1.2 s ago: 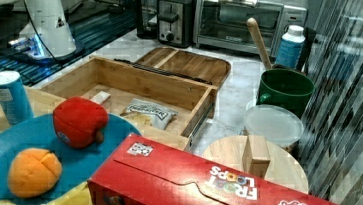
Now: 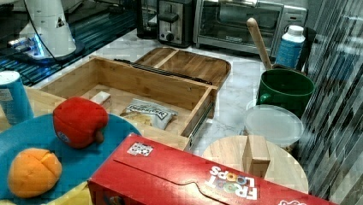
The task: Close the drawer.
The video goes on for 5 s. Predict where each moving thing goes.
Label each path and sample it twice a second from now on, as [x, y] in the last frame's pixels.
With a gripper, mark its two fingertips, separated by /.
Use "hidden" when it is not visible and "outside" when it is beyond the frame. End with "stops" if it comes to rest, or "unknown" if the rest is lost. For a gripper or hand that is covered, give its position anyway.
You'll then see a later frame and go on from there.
wooden drawer with black handle: [130, 102] [130, 102] [130, 102] [130, 102] [130, 102] [130, 102] [130, 102] [123, 108] [115, 115] [105, 125] [94, 135]
robot gripper: outside outside [200, 25]/[201, 22] [193, 36]/[194, 33] [181, 55]/[183, 52] [175, 65]/[177, 61] [169, 74]/[171, 71] [164, 80]/[166, 77] [157, 88]/[159, 85] [147, 99]/[149, 96] [136, 110]/[139, 107]

